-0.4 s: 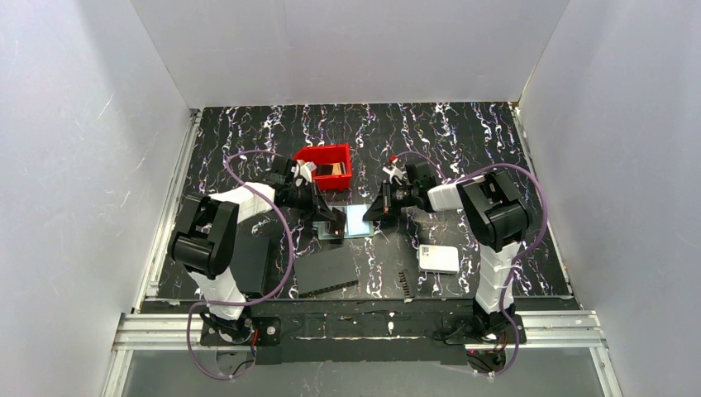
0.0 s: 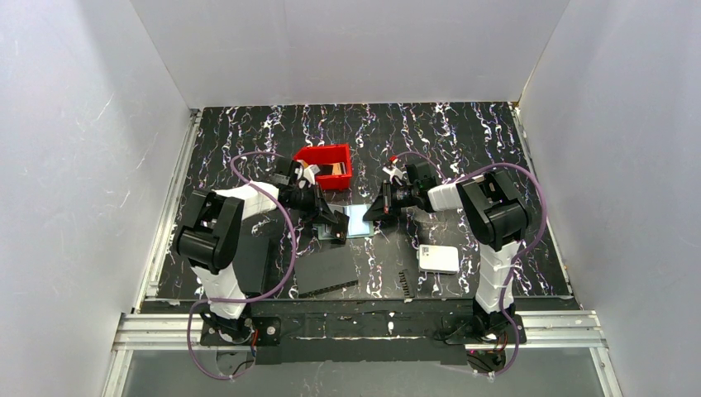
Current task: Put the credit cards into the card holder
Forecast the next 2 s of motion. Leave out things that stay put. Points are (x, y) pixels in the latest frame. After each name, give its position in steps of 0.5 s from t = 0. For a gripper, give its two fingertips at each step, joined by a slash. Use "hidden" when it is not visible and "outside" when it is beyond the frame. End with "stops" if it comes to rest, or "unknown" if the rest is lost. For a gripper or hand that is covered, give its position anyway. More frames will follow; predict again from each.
robot's left gripper: (337, 221)/(337, 221) (339, 216)/(339, 215) (344, 214)/(345, 214) (345, 213)/(346, 213) (343, 217)/(350, 214)

